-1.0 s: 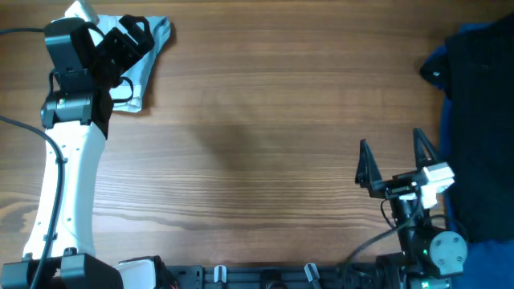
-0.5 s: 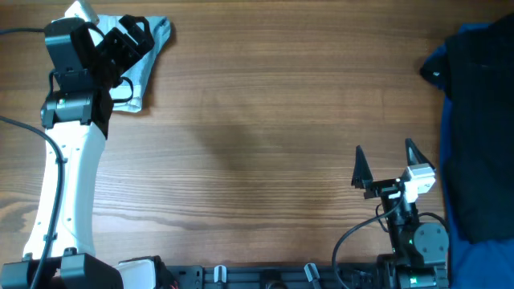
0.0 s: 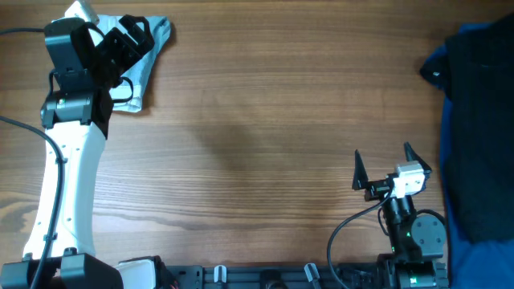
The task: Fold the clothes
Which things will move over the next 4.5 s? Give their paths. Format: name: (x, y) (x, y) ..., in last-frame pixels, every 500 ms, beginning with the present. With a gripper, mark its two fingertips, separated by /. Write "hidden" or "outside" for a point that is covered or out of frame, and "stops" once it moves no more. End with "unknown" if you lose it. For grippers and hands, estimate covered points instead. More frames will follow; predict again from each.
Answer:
robot's left gripper: (116, 47)/(145, 22) (116, 47)/(145, 22) (117, 52)/(147, 26) (127, 140)/(159, 119) (140, 156)/(171, 145) (139, 154)/(179, 153) (136, 151)/(181, 155) (127, 155)/(169, 150) stops

